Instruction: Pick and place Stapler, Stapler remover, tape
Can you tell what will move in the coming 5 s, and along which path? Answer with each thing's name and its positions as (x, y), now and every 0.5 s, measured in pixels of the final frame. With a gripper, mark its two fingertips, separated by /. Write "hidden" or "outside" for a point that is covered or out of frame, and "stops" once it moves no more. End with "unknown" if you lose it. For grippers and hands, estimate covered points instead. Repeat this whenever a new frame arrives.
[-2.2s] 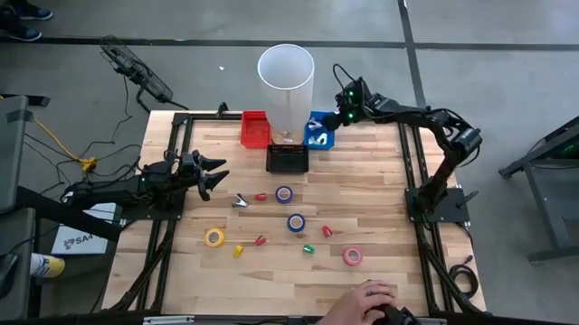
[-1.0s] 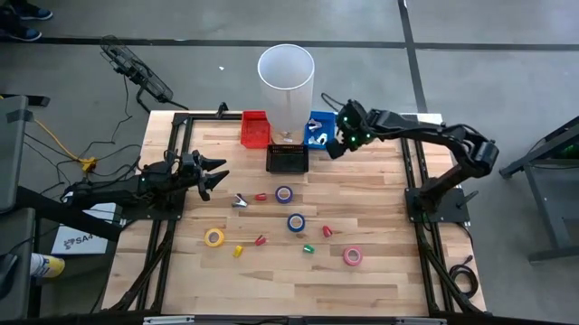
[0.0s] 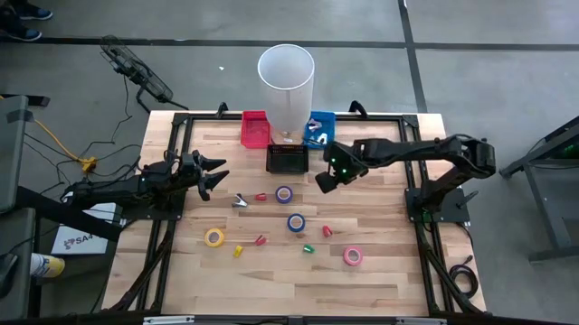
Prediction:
robot's right gripper: (324, 187)/(335, 182) (319, 195)/(328, 189) (310, 203)/(318, 196) (315, 209)/(324, 202) (327, 215)/(336, 208) (329, 229)/(338, 220) (325, 233)/(334, 224) (324, 232)/(332, 223) (320, 234)/(329, 226) (321, 238)/(329, 230) (325, 237)/(329, 233)

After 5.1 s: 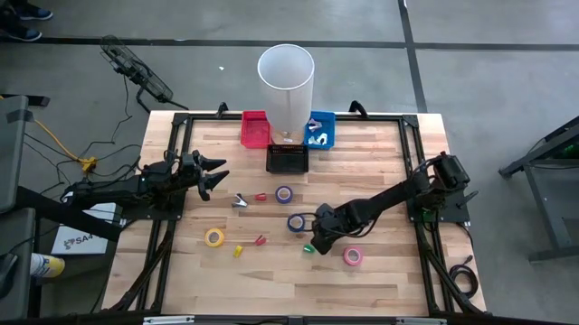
small red stapler: hidden (308, 203) (305, 180) (299, 162) (296, 162) (296, 165) stops
robot's right gripper: (325, 237)/(328, 234) (318, 225)/(320, 222) (304, 184)/(306, 182) (300, 166)/(301, 163) (297, 165)/(298, 161) (302, 170)/(302, 161) (304, 169)/(306, 159) (309, 191)/(311, 181) (312, 224)/(313, 213) (317, 246)/(317, 235) (312, 254)/(314, 242)

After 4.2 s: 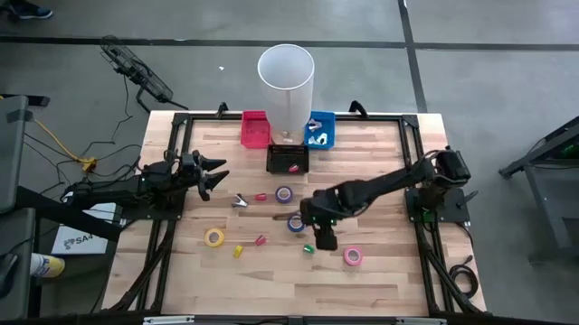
small green stapler: (308, 249) hidden hidden hidden hidden hidden hidden hidden hidden (293, 158) hidden
robot's right gripper: (315, 235)/(315, 224) (317, 253)/(317, 242) (311, 255)/(313, 244) (309, 258)/(310, 246) (307, 258)/(308, 247) (309, 253)/(309, 250) (306, 249)/(307, 247) (300, 225)/(300, 222) (295, 190)/(296, 187) (295, 159)/(297, 157) (296, 160)/(298, 159)

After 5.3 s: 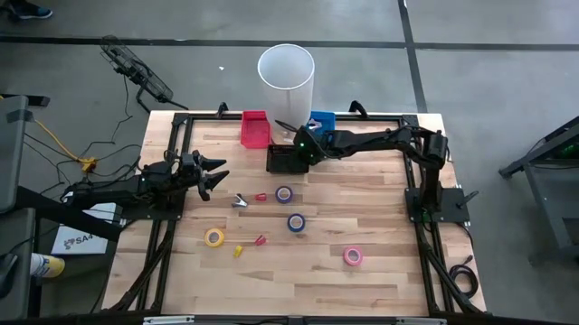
pink tape roll: (353, 256) (353, 256) (353, 256) (353, 256) (353, 256) (353, 256) (353, 256) hidden hidden (316, 201) (304, 178)
robot's left gripper: (226, 162)/(228, 172) (226, 162)/(228, 172) (226, 162)/(228, 172) (226, 162)/(228, 172) (226, 162)/(228, 172) (226, 162)/(228, 172) (226, 162)/(228, 172) (226, 162)/(228, 172) (226, 162)/(228, 172) (225, 161)/(228, 171) (220, 152)/(222, 160)
robot's right gripper: (297, 161)/(300, 160) (297, 165)/(303, 163) (298, 167)/(305, 163) (317, 186)/(323, 179) (338, 215)/(344, 208) (356, 243)/(360, 235) (356, 254)/(360, 245) (356, 250)/(359, 244) (346, 235)/(347, 234) (312, 197)/(313, 195) (300, 174)/(301, 172)

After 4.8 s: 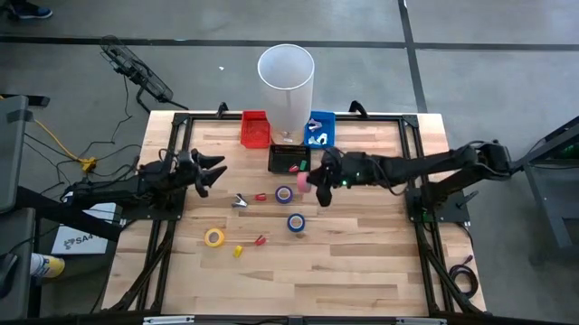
pink tape roll: (304, 182) (303, 171) (301, 162) (297, 157) (293, 152) (287, 149) (285, 150) (284, 153) (279, 152) (271, 146) (261, 136)
robot's left gripper: (224, 158)/(226, 167) (222, 145)/(223, 153) (261, 145)/(262, 154) (285, 150)/(285, 161) (286, 151)/(286, 161) (286, 151)/(286, 162) (286, 154)/(286, 162) (286, 159)/(286, 161) (285, 158)/(286, 160) (262, 143)/(263, 144) (250, 134)/(252, 135)
robot's right gripper: (302, 178)/(302, 177) (298, 166)/(298, 165) (297, 156)/(297, 154) (297, 144)/(297, 143) (290, 147)/(290, 145) (284, 144)/(284, 143) (282, 143)/(283, 141) (282, 143)/(282, 142) (288, 150)/(290, 143) (306, 156)/(309, 148) (311, 160)/(314, 153)

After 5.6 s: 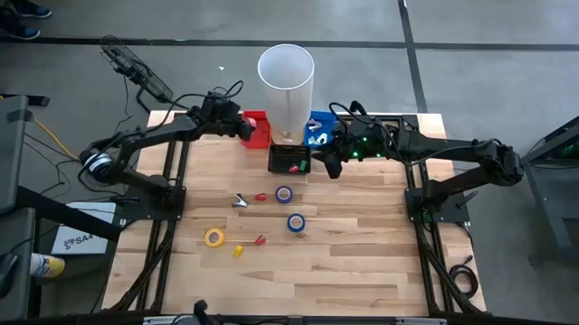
robot's left gripper: (254, 127)/(255, 128) (255, 127)/(256, 127) (250, 121)/(251, 121) (255, 122)/(256, 122) (255, 125)/(257, 123) (254, 125)/(257, 122) (251, 125)/(255, 122) (250, 120)/(256, 121) (241, 123)/(247, 124) (231, 121)/(237, 124) (233, 135)/(239, 139)
robot's right gripper: (312, 155)/(316, 149) (312, 153)/(316, 148) (313, 151)/(317, 145) (313, 150)/(317, 145) (313, 150)/(317, 145) (313, 151)/(317, 146) (313, 151)/(317, 146) (314, 152)/(318, 147) (324, 144)/(329, 139) (349, 128)/(356, 124) (339, 148)/(345, 143)

